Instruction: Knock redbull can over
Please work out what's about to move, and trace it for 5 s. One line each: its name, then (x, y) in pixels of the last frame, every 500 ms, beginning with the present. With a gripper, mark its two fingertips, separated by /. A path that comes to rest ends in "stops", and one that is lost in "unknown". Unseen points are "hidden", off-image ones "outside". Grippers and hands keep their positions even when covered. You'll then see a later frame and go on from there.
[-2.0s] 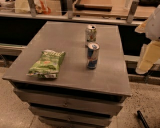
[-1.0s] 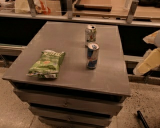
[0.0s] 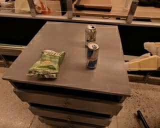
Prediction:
blue and silver Red Bull can: (93, 56) (93, 56) (93, 56) (93, 56) (93, 56) (93, 56) (93, 56) (89, 58) (88, 56) (91, 48) (93, 40)
robot gripper with yellow fingers: (125, 66)/(144, 45) (122, 67)/(141, 45) (112, 70)/(130, 45) (103, 71)/(123, 46) (92, 71)/(113, 47) (86, 72)/(107, 47) (81, 69)/(100, 48) (82, 64)/(94, 52) (83, 61)/(92, 51) (86, 54)/(94, 42) (89, 48)/(96, 33)

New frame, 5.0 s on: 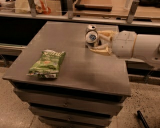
blue and silver Red Bull can: (93, 40) (94, 43) (94, 48) (94, 52) (93, 56) (93, 59) (94, 62) (94, 64) (95, 66) (95, 66) (94, 66)
robot gripper with yellow fingers: (89, 48)/(96, 33) (93, 52)/(92, 35) (95, 56)/(88, 40) (95, 59)/(87, 45) (95, 62)/(86, 50) (96, 66)/(86, 55) (98, 69)/(87, 58) (98, 71)/(88, 61) (100, 73)/(88, 62) (104, 72)/(88, 52) (108, 70)/(87, 42)

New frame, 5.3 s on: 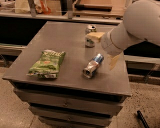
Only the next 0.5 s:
robot gripper with yellow fingers: (110, 70)/(86, 36) (112, 62)/(92, 25)

